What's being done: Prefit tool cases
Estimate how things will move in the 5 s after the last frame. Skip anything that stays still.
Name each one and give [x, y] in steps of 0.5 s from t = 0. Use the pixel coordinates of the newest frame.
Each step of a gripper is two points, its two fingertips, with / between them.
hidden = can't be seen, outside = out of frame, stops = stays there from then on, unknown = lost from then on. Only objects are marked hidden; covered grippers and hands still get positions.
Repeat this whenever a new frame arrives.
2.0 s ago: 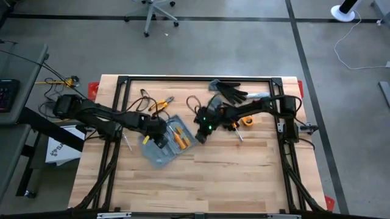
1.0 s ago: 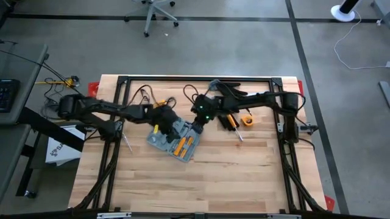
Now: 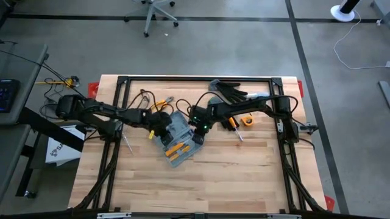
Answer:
gray plastic tool case: [178, 139] [181, 138] [184, 136] [187, 134] [188, 132] [189, 130] [188, 131] [187, 132] [186, 131] [188, 127] [190, 124]
small orange-handled hammer: [180, 145] [183, 145] [186, 144] [188, 142] [189, 139] [190, 137] [190, 138] [189, 139] [188, 138] [189, 135] [189, 132]
robot's left gripper: [169, 135]/[172, 138] [166, 148]/[168, 152] [163, 147]/[166, 150] [168, 138]/[171, 141] [169, 135]/[171, 138] [168, 132]/[170, 136] [177, 135]/[179, 139] [176, 137]/[179, 144] [174, 136]/[177, 144] [174, 131]/[175, 137] [178, 127]/[178, 133]
robot's right gripper: [196, 137]/[196, 137] [196, 134]/[196, 134] [200, 138]/[200, 138] [200, 138]/[200, 138] [198, 136]/[198, 136] [198, 133]/[198, 133] [205, 131]/[205, 131] [203, 136]/[203, 136] stops

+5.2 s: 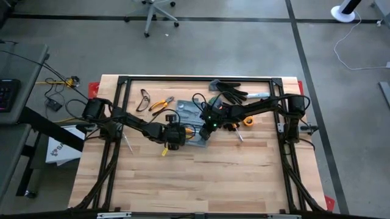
gray plastic tool case: [190, 123] [191, 122] [190, 121] [189, 120] [188, 119] [187, 119] [191, 118] [194, 117] [197, 116] [195, 118] [195, 119]
small orange-handled hammer: [189, 131] [191, 130] [190, 128] [189, 128] [188, 127] [188, 127] [190, 125] [192, 124] [193, 123] [194, 125] [195, 127]
robot's left gripper: [177, 129]/[177, 131] [178, 132]/[179, 134] [179, 129]/[179, 129] [179, 130]/[179, 130] [182, 128]/[182, 133] [181, 122]/[181, 129] [182, 122]/[182, 124] [184, 118]/[184, 118] [175, 117]/[175, 118] [174, 125]/[174, 126] [186, 132]/[187, 133]
robot's right gripper: [201, 133]/[201, 133] [201, 130]/[201, 130] [201, 124]/[201, 124] [205, 126]/[205, 126] [203, 131]/[203, 131] [202, 131]/[202, 131] [202, 134]/[202, 134] [203, 130]/[203, 130] [203, 129]/[203, 129] [204, 128]/[204, 128] [207, 130]/[207, 130]

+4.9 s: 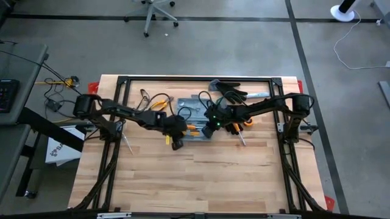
gray plastic tool case: [194, 119] [199, 120] [196, 120] [196, 120] [200, 114] [202, 112] [204, 111] [207, 110] stops
small orange-handled hammer: [194, 127] [197, 128] [196, 128] [195, 128] [197, 122] [198, 120] [200, 117] stops
robot's left gripper: [184, 135]/[184, 136] [184, 119]/[185, 120] [189, 125]/[189, 131] [188, 122]/[187, 129] [186, 112]/[185, 119] [188, 111]/[188, 117] [193, 109]/[193, 116] stops
robot's right gripper: [206, 130]/[206, 130] [210, 126]/[210, 126] [211, 130]/[211, 130] [210, 129]/[210, 129] [209, 127]/[209, 127] [209, 126]/[209, 126] [208, 125]/[208, 125] [208, 126]/[208, 126] [204, 128]/[204, 128] [204, 117]/[204, 117] [199, 116]/[199, 116]

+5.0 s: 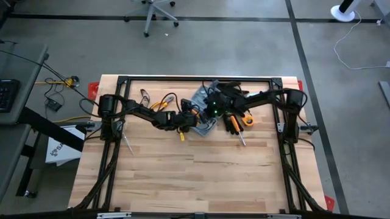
gray plastic tool case: [208, 109] [208, 112] [207, 115] [206, 117] stops
small orange-handled hammer: [202, 116] [201, 118] [200, 120] [193, 121] [174, 121] [152, 119] [149, 122] [143, 125] stops
robot's left gripper: [193, 109]/[193, 115] [193, 109]/[192, 116] [194, 109]/[194, 116] [191, 116]/[191, 117] [168, 111]/[169, 112] [150, 119]/[152, 121] [150, 122]/[153, 125] [144, 122]/[147, 125] [143, 118]/[146, 121] [142, 114]/[147, 119] [142, 112]/[149, 117]
robot's right gripper: [199, 116]/[199, 116] [196, 120]/[196, 120] [195, 123]/[195, 123] [196, 121]/[196, 121] [212, 111]/[212, 111] [218, 117]/[218, 117] stops

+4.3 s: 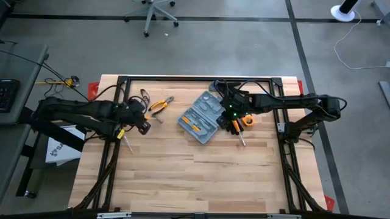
gray plastic tool case: [204, 117] [204, 117] [204, 117] [204, 117] [204, 117] [204, 117] [202, 120] [201, 122] [201, 122] [197, 123] [197, 123]
small metal tool shaft: [198, 118] [198, 118] [198, 118] [198, 118] [198, 118] [198, 118] [197, 123] [197, 127] [197, 127] [194, 128] [194, 128]
robot's left gripper: [143, 115]/[146, 118] [142, 113]/[148, 119] [156, 112]/[162, 117] [175, 106]/[180, 112] [176, 103]/[176, 104] [180, 114]/[180, 114] [180, 136]/[180, 136] [179, 139]/[179, 139] [188, 127]/[188, 127] stops
robot's right gripper: [220, 118]/[220, 118] [220, 116]/[220, 116] [219, 116]/[219, 116] [218, 126]/[218, 126] [219, 137]/[219, 137] [216, 134]/[216, 134] [213, 129]/[213, 129] [213, 128]/[213, 128] [213, 123]/[213, 123] [206, 124]/[206, 124] [202, 125]/[202, 125]

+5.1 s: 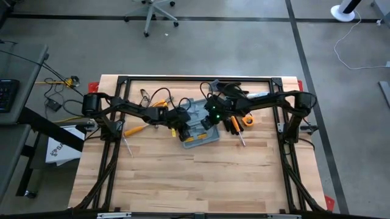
small metal tool shaft: [194, 128] [194, 128] [194, 129] [194, 129] [193, 128] [193, 128] [190, 127] [175, 124] hidden hidden hidden
robot's left gripper: [190, 128]/[190, 128] [192, 127]/[192, 127] [192, 127]/[192, 127] [187, 128]/[188, 132] [185, 124]/[185, 131] [185, 122]/[185, 128] [184, 127]/[184, 128] [171, 122]/[171, 123] [148, 133]/[149, 134] [146, 131]/[149, 135] [167, 128]/[170, 132]
robot's right gripper: [203, 123]/[203, 123] [206, 123]/[206, 123] [206, 125]/[206, 125] [207, 126]/[207, 126] [207, 126]/[207, 126] [206, 126]/[206, 126] [206, 125]/[206, 125] [207, 124]/[207, 124] [207, 123]/[207, 123] [206, 122]/[206, 122] [206, 133]/[206, 133]

